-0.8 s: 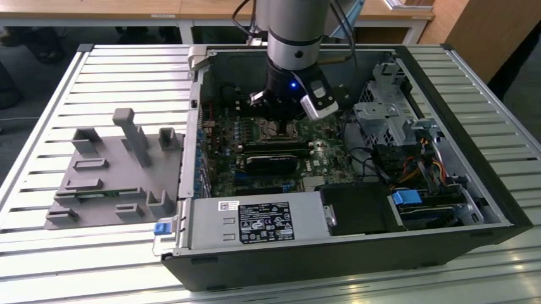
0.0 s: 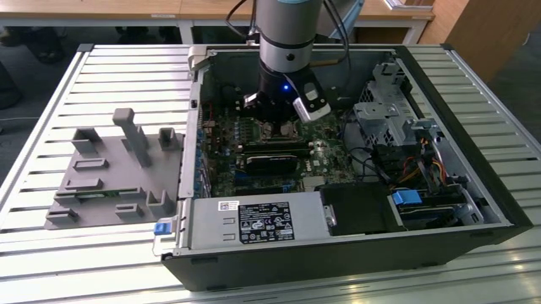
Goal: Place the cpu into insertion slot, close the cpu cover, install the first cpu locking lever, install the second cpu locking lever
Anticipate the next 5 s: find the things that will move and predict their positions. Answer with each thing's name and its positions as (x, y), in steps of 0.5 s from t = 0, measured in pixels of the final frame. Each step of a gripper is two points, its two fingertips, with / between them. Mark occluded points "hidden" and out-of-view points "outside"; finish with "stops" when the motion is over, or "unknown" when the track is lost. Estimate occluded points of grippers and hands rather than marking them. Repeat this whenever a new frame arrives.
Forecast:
metal cpu locking lever: (285, 130) (284, 131) (283, 132) (283, 132) (282, 133) (281, 134) (281, 135) stops
gripper: (275, 137)/(275, 137) (275, 138)/(275, 138) (273, 138)/(273, 138) (271, 139)/(271, 139) (271, 140)/(271, 140) (270, 142)/(270, 142) (267, 142)/(267, 142) (266, 141)/(266, 141) (266, 142)/(266, 142) stops

